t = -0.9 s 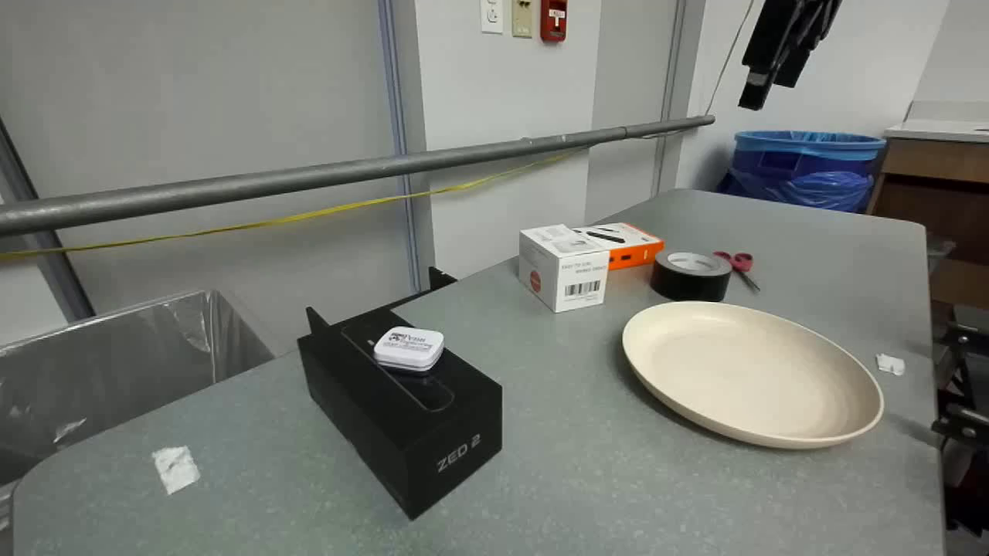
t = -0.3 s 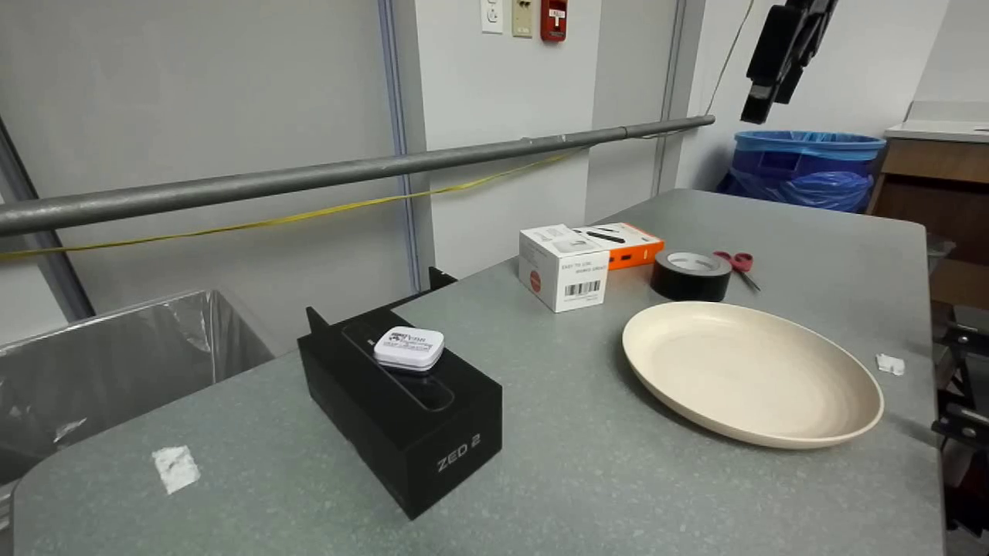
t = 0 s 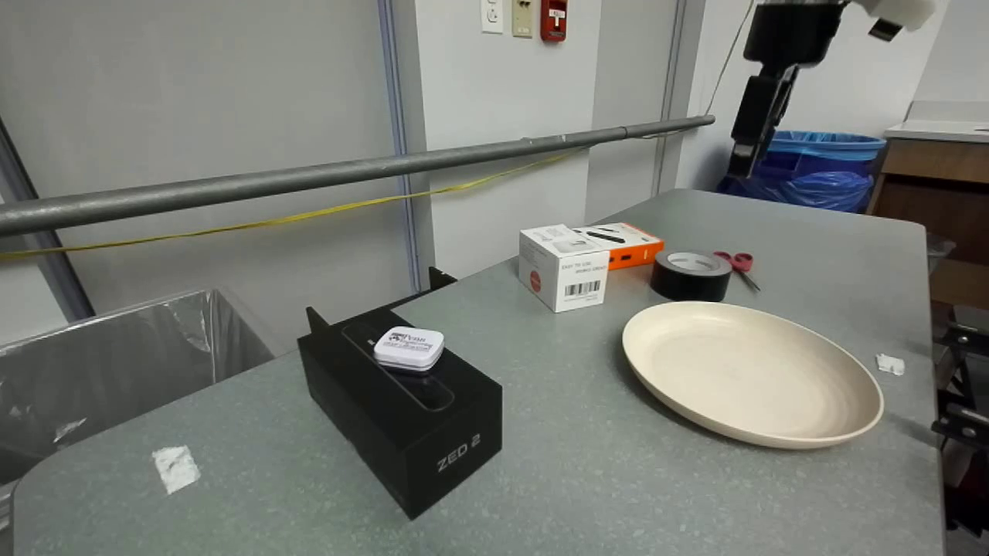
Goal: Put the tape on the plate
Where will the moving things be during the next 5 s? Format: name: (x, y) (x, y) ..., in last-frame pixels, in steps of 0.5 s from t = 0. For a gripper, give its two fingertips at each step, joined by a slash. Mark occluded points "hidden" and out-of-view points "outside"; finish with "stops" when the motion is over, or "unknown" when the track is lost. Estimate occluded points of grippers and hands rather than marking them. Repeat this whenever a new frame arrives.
black tape roll: (691, 276) (691, 276) (691, 276) (691, 276) (691, 276) (689, 276) (677, 262) (680, 249) (734, 305) (755, 338) (752, 355)
robot gripper: (737, 175)/(757, 162) (706, 224)/(728, 206) (703, 229)/(725, 210) (690, 260)/(712, 239) (675, 292)/(696, 269) (668, 301)/(679, 286) (657, 284)/(666, 273) (668, 275)/(674, 263) (745, 342)/(738, 322) (781, 379)/(767, 354) (775, 391)/(756, 357)

